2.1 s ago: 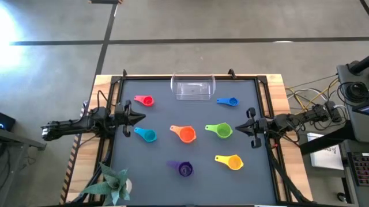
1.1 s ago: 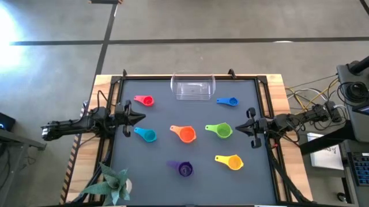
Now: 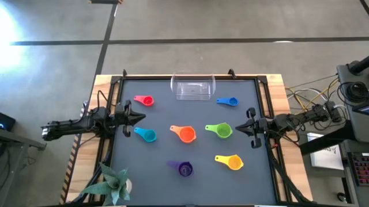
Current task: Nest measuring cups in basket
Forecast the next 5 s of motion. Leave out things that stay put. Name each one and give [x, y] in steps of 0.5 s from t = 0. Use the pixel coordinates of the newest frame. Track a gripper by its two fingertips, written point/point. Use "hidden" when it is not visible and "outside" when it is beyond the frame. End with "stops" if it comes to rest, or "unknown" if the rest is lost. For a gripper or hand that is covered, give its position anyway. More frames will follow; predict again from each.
robot's left gripper: [146, 116]/[146, 116] [146, 116]/[146, 116] [146, 116]/[146, 116] [146, 116]/[146, 116] [146, 116]/[146, 116] [146, 116]/[146, 116] [146, 116]/[146, 116] [141, 109]/[141, 109] [167, 107]/[168, 109] [204, 119]/[202, 129] [220, 132]/[217, 140]

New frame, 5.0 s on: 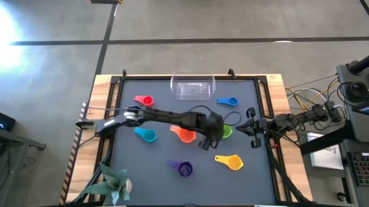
green measuring cup: [220, 130] hidden hidden hidden [184, 126] [182, 132] stops
robot's left gripper: [220, 132]/[217, 140] [221, 132]/[218, 140] [220, 133]/[220, 133] [203, 134]/[203, 134] [185, 134]/[185, 134] [182, 139]/[182, 139] [183, 139]/[183, 139] [183, 139]/[183, 139] [184, 137]/[183, 138] [185, 134]/[183, 137] [180, 145]/[178, 150]

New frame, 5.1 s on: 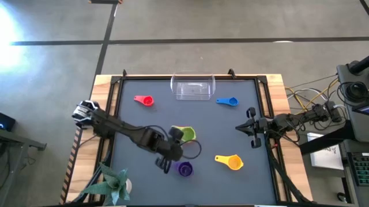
purple measuring cup: [182, 168] [182, 168] [181, 168] hidden [183, 143] [184, 130] stops
robot's left gripper: [180, 149]/[178, 154] [184, 158]/[183, 165] [185, 159]/[183, 167] [181, 159]/[181, 159] [188, 131]/[188, 131] [187, 127]/[187, 127] [188, 125]/[189, 127] [189, 121]/[189, 127] [182, 130]/[182, 135] [172, 135]/[172, 139] [168, 134]/[168, 138]
robot's right gripper: [235, 129]/[235, 129] [235, 129]/[235, 129] [235, 129]/[235, 129] [235, 129]/[235, 129] [235, 129]/[235, 129] [235, 129]/[235, 129] [235, 129]/[235, 129] [235, 129]/[235, 129] [235, 129]/[235, 129] [235, 129]/[235, 129] [241, 122]/[241, 122]

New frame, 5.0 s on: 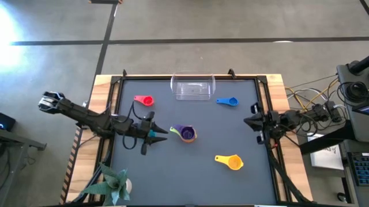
yellow measuring cup: [231, 162] [231, 162] [231, 162] [231, 162] [232, 162] [220, 154] [201, 141] [182, 129] [184, 130] stops
robot's left gripper: [168, 134]/[168, 138] [165, 133]/[164, 137] [160, 131]/[159, 135] [161, 131]/[160, 136] [160, 131]/[159, 136] [159, 132]/[158, 136] [157, 131]/[155, 135] [152, 128]/[151, 132] stops
robot's right gripper: [241, 122]/[241, 122] [236, 119]/[236, 119] [231, 142]/[231, 142] [238, 156]/[239, 152] [238, 159]/[239, 154] [234, 154]/[234, 154] [205, 127]/[205, 127] [188, 124]/[188, 124] [192, 126]/[192, 126] [192, 127]/[194, 124] [193, 129]/[195, 124]

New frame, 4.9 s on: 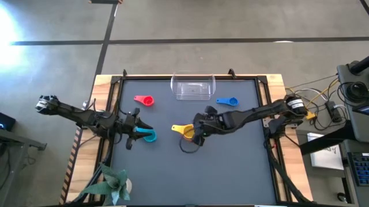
robot's left gripper: [153, 129]/[152, 133] [147, 125]/[147, 130] [144, 125]/[144, 129] [144, 126]/[145, 130] [142, 126]/[143, 132] [146, 126]/[146, 132] [146, 124]/[147, 130] [146, 127]/[146, 133] [146, 127]/[147, 132] [150, 122]/[151, 128] [151, 120]/[152, 130]
robot's right gripper: [194, 127]/[196, 122] [192, 127]/[193, 123] [192, 124]/[194, 119] [192, 123]/[194, 119] [191, 125]/[193, 121] [196, 126]/[196, 122] [205, 121]/[206, 117] stops

